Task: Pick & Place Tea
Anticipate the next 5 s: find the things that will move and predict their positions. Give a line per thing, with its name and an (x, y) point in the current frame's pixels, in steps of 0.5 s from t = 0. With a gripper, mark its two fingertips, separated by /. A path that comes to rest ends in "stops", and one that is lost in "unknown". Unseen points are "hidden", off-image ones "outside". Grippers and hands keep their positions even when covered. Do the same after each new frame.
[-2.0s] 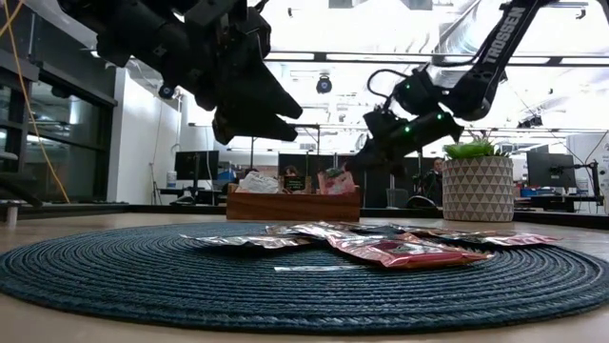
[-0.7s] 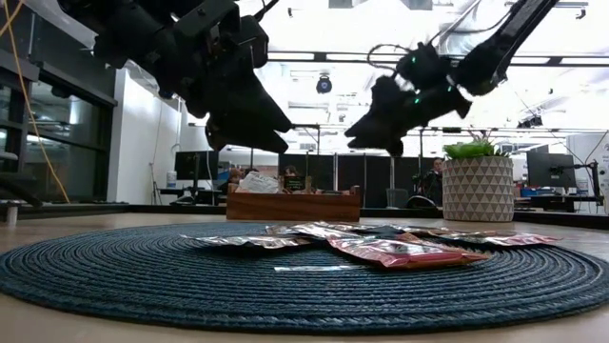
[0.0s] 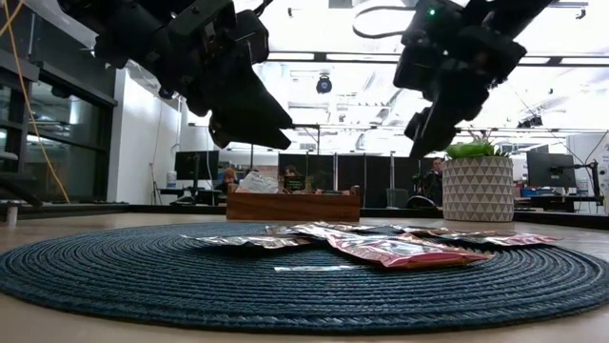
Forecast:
red tea packet: (501, 238) (501, 238) (497, 238) (486, 239) (478, 237) (471, 222) (374, 153) (348, 139) (342, 138) (367, 184) (380, 213)
dark foil tea packet: (419, 231) (419, 231) (416, 231) (407, 231) (399, 231) (414, 231) (420, 231) stops
round blue woven placemat: (306, 272) (306, 272) (302, 272) (290, 272) (277, 274) (298, 274) (307, 274) stops
red-orange foil tea packet: (407, 252) (407, 252) (402, 251) (388, 251) (375, 252) (400, 252) (410, 252) stops
dark foil tea packet: (247, 242) (247, 242) (244, 242) (233, 242) (219, 243) (238, 244) (243, 244) stops
robot's left gripper: (289, 145)/(289, 125) (289, 145)/(289, 125) (288, 145)/(288, 126) (288, 146)/(287, 127) (283, 152)/(281, 134) stops
robot's right gripper: (421, 142)/(410, 158) (465, 167)/(443, 188) (483, 230)/(453, 240) (466, 246)/(440, 247) (458, 265)/(457, 265) (439, 217)/(438, 217) (370, 119)/(370, 119) (327, 110)/(327, 110) (349, 123)/(349, 123) (345, 151)/(345, 151) (333, 138)/(333, 138)

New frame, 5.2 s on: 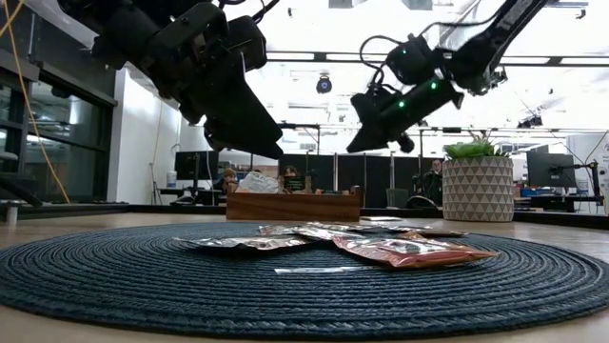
red tea packet: (383, 219) (383, 219) (383, 219) (389, 221) (412, 225) (455, 227) (481, 229) (481, 229) (481, 229) (479, 227) (467, 214)
robot's left gripper: (280, 155)/(279, 137) (281, 155)/(280, 138) (281, 155)/(281, 138) (281, 155)/(280, 138) (284, 151)/(283, 133) (291, 140)/(288, 121) (291, 139)/(288, 121) (291, 138)/(286, 121) stops
robot's right gripper: (348, 149)/(348, 149) (379, 179)/(379, 179) (378, 214)/(378, 214) (392, 226)/(392, 226) (428, 236)/(428, 236) (475, 234)/(475, 234) (456, 162)/(456, 162) (483, 180)/(479, 186) (488, 216)/(480, 218) (491, 242)/(489, 241) (484, 240)/(485, 240)

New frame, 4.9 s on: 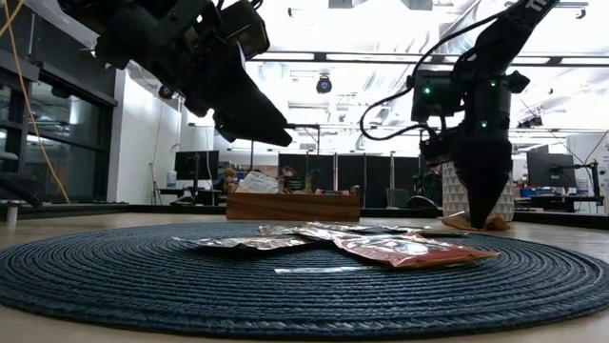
red tea packet: (476, 223) (433, 178) (394, 102) hidden hidden hidden hidden hidden hidden hidden hidden
robot's left gripper: (289, 142)/(283, 125) (314, 115)/(313, 95) (326, 99)/(329, 72) (331, 59)/(329, 30) outside outside outside outside outside outside outside
robot's right gripper: (487, 241)/(487, 241) (430, 179)/(431, 180) (392, 106)/(391, 106) outside outside outside outside outside outside outside outside

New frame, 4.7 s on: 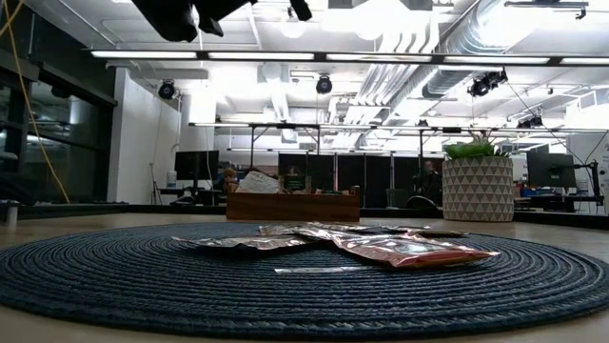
red tea packet: hidden hidden hidden hidden (369, 12) (356, 27) (346, 39) (346, 41) (344, 69) (348, 102) (339, 139)
robot's left gripper: outside outside outside (350, 6)/(350, 6) (348, 21)/(348, 21) (329, 37)/(329, 37) (322, 47)/(322, 47) (321, 47)/(321, 47) (308, 69)/(307, 68) (283, 82)/(282, 82) (280, 59)/(280, 49)
robot's right gripper: outside outside outside outside outside outside/(348, 23) (335, 15)/(337, 35) (333, 22)/(333, 23) (340, 50)/(340, 50) (345, 82)/(345, 82) (345, 132)/(345, 132)

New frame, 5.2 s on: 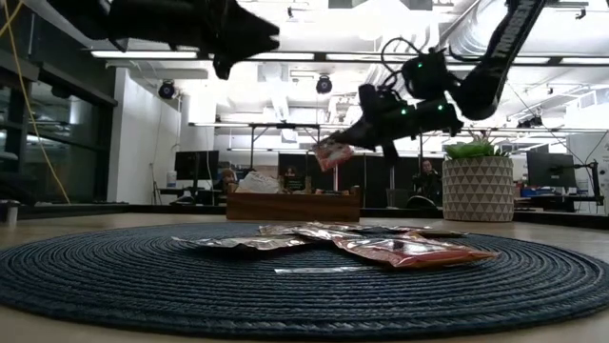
red tea packet: (332, 153) (334, 165) (335, 177) (337, 188) (335, 198) stops
dark foil tea packet: (422, 231) (422, 231) (422, 231) (422, 231) (422, 231) (422, 231) (422, 231) (422, 231) (422, 231) (412, 229) (403, 221)
robot's left gripper: (280, 44)/(280, 32) (280, 36)/(280, 23) (280, 37)/(280, 24) (280, 41)/(280, 28) (280, 40)/(279, 27) (276, 56)/(275, 43) (276, 58)/(275, 46) (275, 60)/(274, 48) (274, 63)/(273, 51) (272, 70)/(270, 59) (272, 70)/(271, 59)
robot's right gripper: (336, 139)/(336, 139) (335, 162)/(335, 162) (338, 169)/(339, 169) (335, 165)/(340, 170) (315, 124)/(318, 134) (363, 133)/(360, 144) (413, 184)/(399, 193) (427, 214)/(411, 218) (436, 233)/(419, 234) (427, 240)/(421, 239) (421, 237)/(421, 237)

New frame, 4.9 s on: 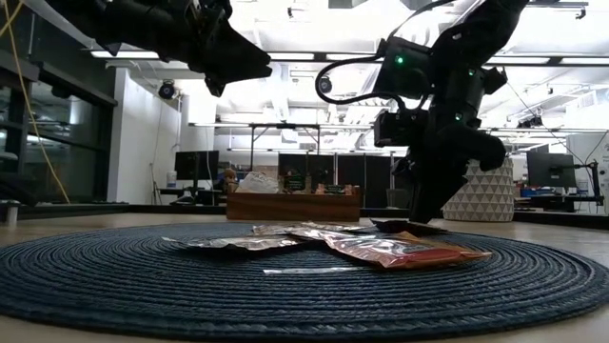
dark foil tea packet: (408, 227) (380, 200) (330, 177) (299, 173) (296, 185) (296, 193) (296, 196) stops
robot's left gripper: (272, 70)/(270, 59) (272, 70)/(271, 58) (272, 70)/(270, 59) (263, 81)/(262, 70) (228, 63)/(227, 54) (218, 63)/(216, 54) (217, 64)/(216, 56) (216, 65)/(215, 57) (216, 65)/(214, 56) (207, 75)/(203, 67) (205, 79)/(200, 71)
robot's right gripper: (424, 240)/(423, 240) (383, 200)/(383, 200) (326, 148)/(326, 148) (305, 166)/(305, 166) (302, 176)/(302, 176) (305, 181)/(305, 180) (303, 180)/(304, 173) (295, 149)/(297, 148) (305, 147)/(300, 152) (327, 153)/(345, 166) (365, 154)/(395, 166)

